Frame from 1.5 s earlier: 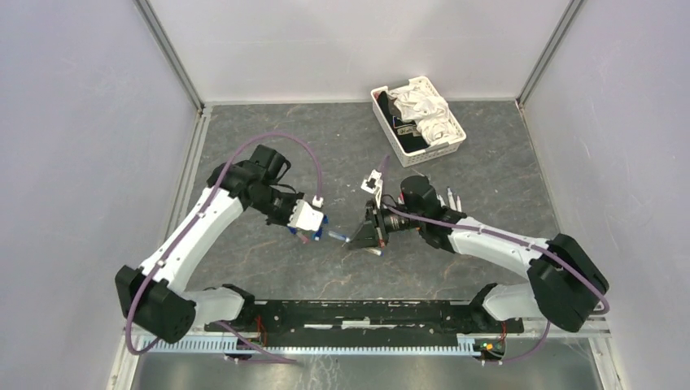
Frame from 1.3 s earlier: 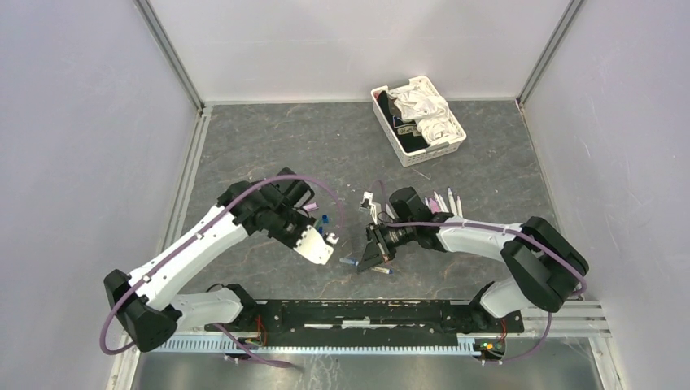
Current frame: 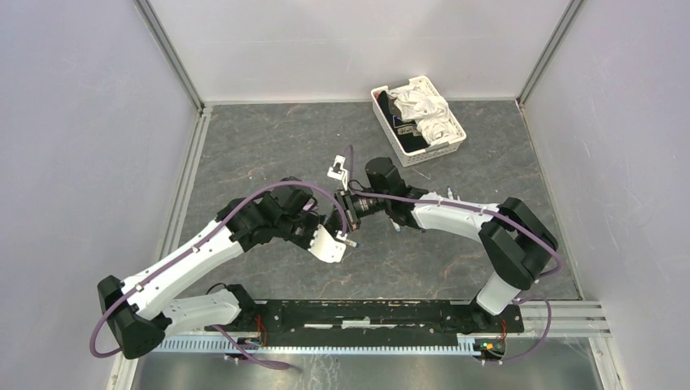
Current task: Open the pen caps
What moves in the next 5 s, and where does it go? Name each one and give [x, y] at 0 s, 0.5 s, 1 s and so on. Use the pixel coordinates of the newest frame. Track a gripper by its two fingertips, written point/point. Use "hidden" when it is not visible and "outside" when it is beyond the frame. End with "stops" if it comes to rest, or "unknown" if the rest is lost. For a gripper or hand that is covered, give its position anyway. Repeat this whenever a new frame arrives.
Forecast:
white pen with blue tip: [336, 237] [336, 238] [335, 237] [333, 237] [326, 228] [378, 272] [398, 244] [391, 215] stops
robot's left gripper: [319, 227]/[318, 230] [318, 225]/[316, 228] [323, 216]/[314, 235] [317, 227]/[316, 230] [307, 224]/[306, 227] [261, 192]/[260, 195] [302, 209]/[301, 212] [318, 221]/[317, 225] [323, 220]/[323, 225] [325, 173]/[332, 203] [257, 129]/[285, 148]
robot's right gripper: [320, 239]/[321, 238] [320, 238]/[320, 238] [317, 239]/[317, 239] [314, 244]/[314, 243] [306, 240]/[306, 240] [369, 279]/[369, 279] [375, 243]/[375, 243] [394, 202]/[394, 202] [388, 197]/[389, 197] [385, 199]/[391, 197] [391, 182]/[420, 175]

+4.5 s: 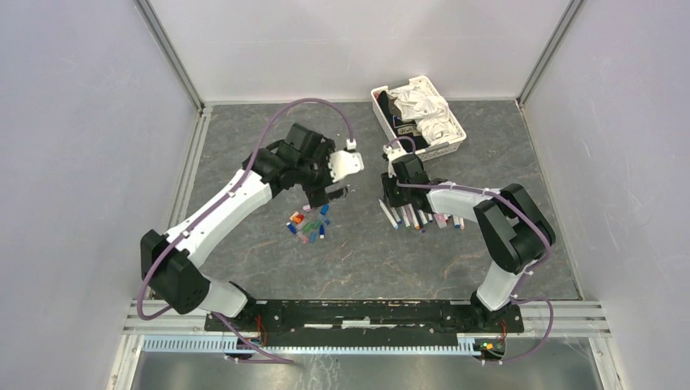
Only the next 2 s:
robot's left gripper: [323, 168]/[332, 198] [249, 127]/[279, 145] [247, 172]/[274, 181] [253, 182]/[280, 187] [252, 196]/[280, 201]
robot's right gripper: [385, 199]/[392, 197] [396, 181]/[426, 174] [474, 215]/[505, 220] [484, 200]/[516, 209] [476, 195]/[508, 201]

